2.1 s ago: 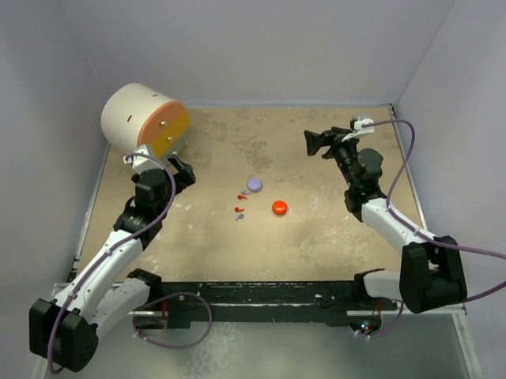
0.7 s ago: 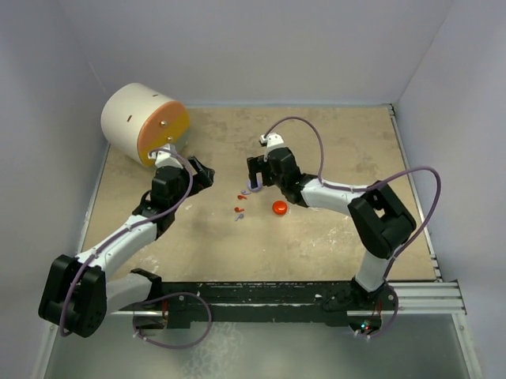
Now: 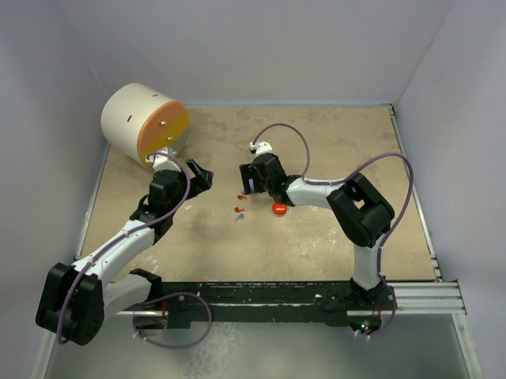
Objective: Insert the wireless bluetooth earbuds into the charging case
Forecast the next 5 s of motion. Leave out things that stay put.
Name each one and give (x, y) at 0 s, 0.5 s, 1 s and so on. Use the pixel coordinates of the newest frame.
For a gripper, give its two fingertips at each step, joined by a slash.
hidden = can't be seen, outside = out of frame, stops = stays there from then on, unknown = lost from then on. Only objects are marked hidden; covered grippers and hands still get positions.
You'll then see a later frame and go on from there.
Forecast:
purple charging case: (255, 184) (255, 184) hidden hidden hidden (241, 179) (242, 177) (236, 177) (231, 177) stops
robot's left gripper: (190, 182)/(211, 173) (190, 183)/(211, 174) (190, 183)/(211, 175) (191, 183)/(211, 174) (200, 180)/(219, 171) (205, 173)/(221, 165) (210, 175)/(222, 168) (211, 171)/(221, 166) (212, 169)/(222, 165) (215, 169)/(223, 166) (218, 171)/(224, 169)
robot's right gripper: (246, 183)/(266, 177) (249, 187)/(267, 181) (250, 185)/(264, 181) (251, 185)/(263, 181) (240, 168)/(251, 158) (236, 184)/(243, 171) (238, 184)/(244, 169) (230, 183)/(235, 168) (224, 182)/(229, 168) stops

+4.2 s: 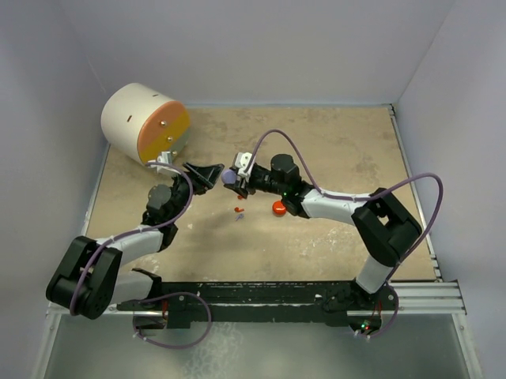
robot's left gripper: (213, 168)/(222, 165) (216, 171)/(223, 168) (219, 171)/(225, 169) (221, 170)/(225, 169) (222, 170)/(225, 169) (223, 170)/(226, 169) (224, 170)/(226, 169) (223, 170)/(225, 169) (223, 165)/(225, 164) stops
robot's right gripper: (224, 184)/(228, 170) (223, 182)/(228, 168) (222, 181)/(227, 167) (222, 182)/(226, 168) (222, 182)/(226, 168) (222, 182)/(226, 168) (222, 181)/(226, 167) (221, 182)/(227, 165) (235, 170)/(254, 149) (233, 160)/(255, 148) (232, 167)/(253, 155)

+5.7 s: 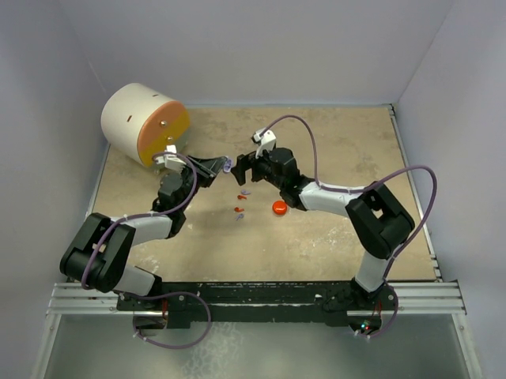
purple charging case: (227, 165) (221, 161) (217, 168) (216, 174) stops
robot's left gripper: (224, 161)/(225, 158) (216, 157)/(218, 154) (212, 164)/(213, 161) (212, 170)/(213, 166) stops
robot's right gripper: (231, 169)/(253, 158) (241, 173)/(262, 164) (244, 191)/(258, 184) (245, 189)/(255, 184) (244, 188)/(253, 183) (241, 190)/(250, 185) (241, 193)/(248, 189) stops

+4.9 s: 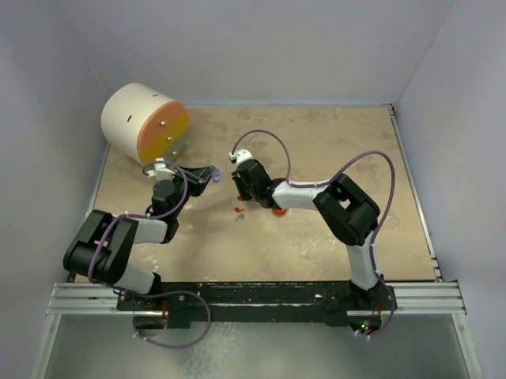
purple charging case: (216, 174) (216, 175) (216, 175) (217, 175) (220, 166) (225, 160) (229, 156) (232, 159) (234, 160) stops
robot's left gripper: (212, 170)/(213, 167) (212, 171)/(213, 168) (212, 171)/(213, 168) (213, 171)/(213, 168) (216, 162)/(216, 159) (223, 156)/(222, 153) (226, 154)/(225, 151) (229, 156)/(228, 153) (230, 157)/(230, 154) stops
robot's right gripper: (240, 191)/(245, 188) (240, 191)/(245, 188) (241, 190)/(244, 189) (237, 179)/(239, 178) (244, 156)/(246, 155) (236, 160)/(237, 158) (233, 162)/(234, 160) (232, 159)/(233, 158) (234, 154)/(235, 153) stops

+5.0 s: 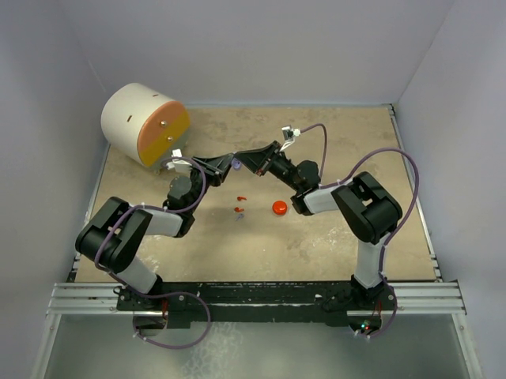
robot's right gripper: (236, 153)/(237, 152) (237, 152)/(238, 152) (237, 153)/(238, 152) (237, 153)/(238, 152) (238, 154)/(239, 153) (239, 153)/(240, 153) (239, 153)/(240, 152) (241, 150)/(243, 149) (245, 148)/(248, 147) (250, 133)/(266, 130) (249, 144)/(271, 139)

